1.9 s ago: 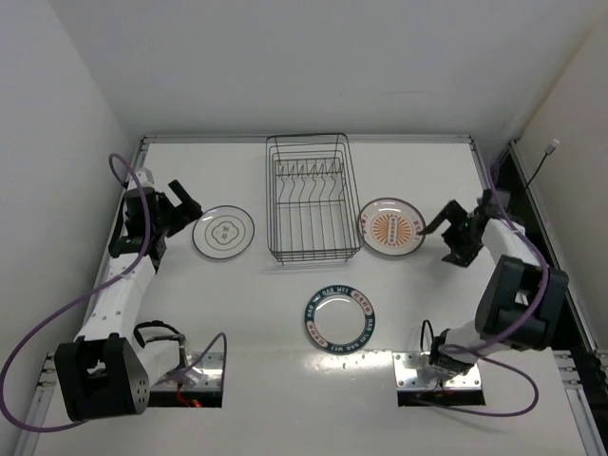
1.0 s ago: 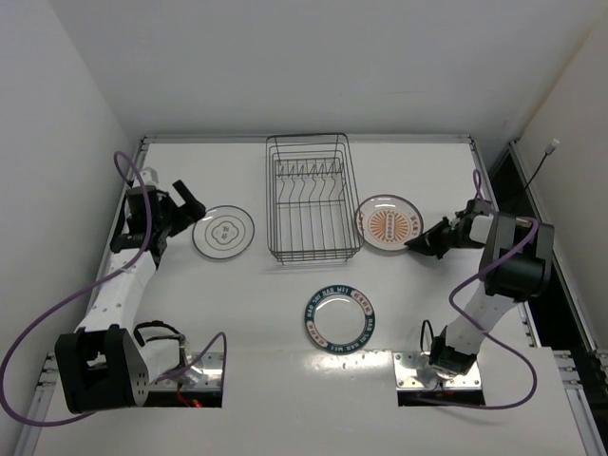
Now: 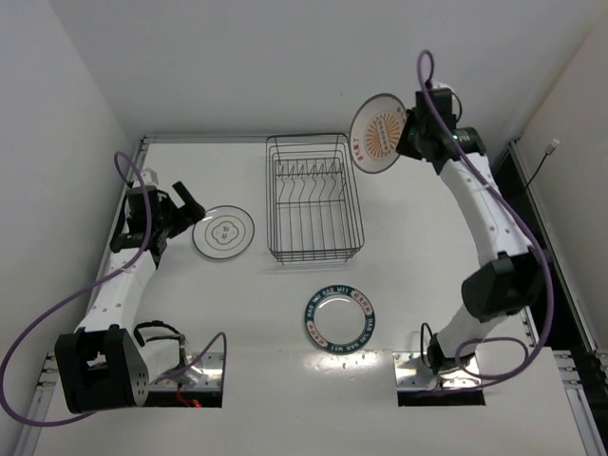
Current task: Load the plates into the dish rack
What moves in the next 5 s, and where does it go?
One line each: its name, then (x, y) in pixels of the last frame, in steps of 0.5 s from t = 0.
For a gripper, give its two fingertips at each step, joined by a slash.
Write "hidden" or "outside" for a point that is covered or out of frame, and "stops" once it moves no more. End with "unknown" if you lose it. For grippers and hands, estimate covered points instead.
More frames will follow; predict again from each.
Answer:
orange sunburst plate: (378, 133) (362, 149) (348, 157) (340, 164) stops
white plate with thin dark rim: (223, 232) (223, 232) (223, 232) (223, 232) (223, 232) (223, 232) (233, 228) (236, 211) (238, 193) (251, 191) (275, 176)
robot's left gripper: (176, 224)/(203, 208) (175, 226)/(202, 209) (175, 226)/(202, 210) (178, 225)/(205, 209) (186, 231)/(212, 216) (197, 249)/(221, 233) (211, 248)/(215, 245) (211, 234)/(211, 234) (209, 204)/(209, 204) (222, 200)/(222, 200) (228, 202)/(228, 202)
robot's right gripper: (400, 146)/(400, 146) (379, 163)/(379, 163) (365, 156)/(365, 156) (348, 169)/(349, 169) (355, 160)/(364, 160) (387, 187)/(396, 187) (397, 185)/(407, 185) (392, 188)/(401, 187) (342, 209)/(350, 209) (308, 204)/(313, 206) (283, 194)/(284, 194)

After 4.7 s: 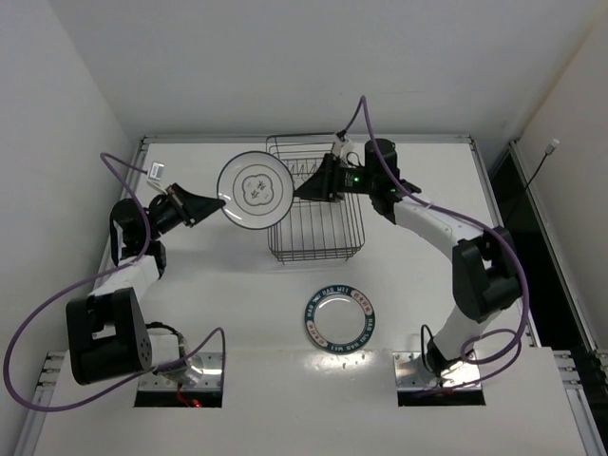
white plate with thin dark rim: (256, 190) (290, 165) (327, 134) (336, 153) (330, 166) stops
plate with teal lettered rim: (339, 319) (339, 319) (339, 319) (339, 319) (339, 319) (339, 319) (339, 319) (339, 319) (340, 315) (350, 282) (376, 207)
robot's left gripper: (225, 201)/(225, 201) (226, 204)/(231, 201) (212, 205)/(226, 198) (211, 208)/(226, 200) (211, 209)/(226, 201) (211, 209)/(227, 200) (211, 209)/(227, 201) (212, 212)/(228, 203) (216, 212)/(229, 202) (214, 214)/(229, 203) (212, 216)/(227, 205)
robot's right gripper: (295, 196)/(300, 198) (289, 195)/(289, 195) (348, 131)/(348, 131) (345, 157)/(345, 157) (335, 168)/(335, 168) (336, 165)/(352, 163) (382, 298)/(395, 301) (373, 319)/(377, 321) (365, 317)/(366, 318) (381, 287)/(381, 287) (409, 206)/(409, 206)

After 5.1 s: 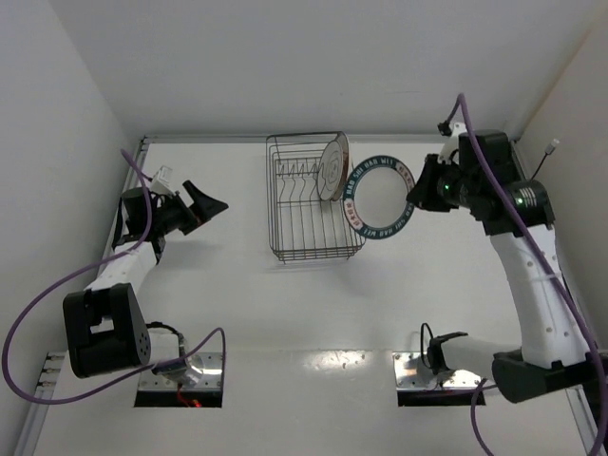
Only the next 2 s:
plate with teal lettered rim: (379, 197) (333, 152) (329, 155) (321, 166) (319, 171)
robot's right gripper: (407, 198)/(407, 198) (353, 147)/(353, 147) (341, 150)/(341, 150) (324, 163)/(324, 163) (310, 174)/(343, 170)

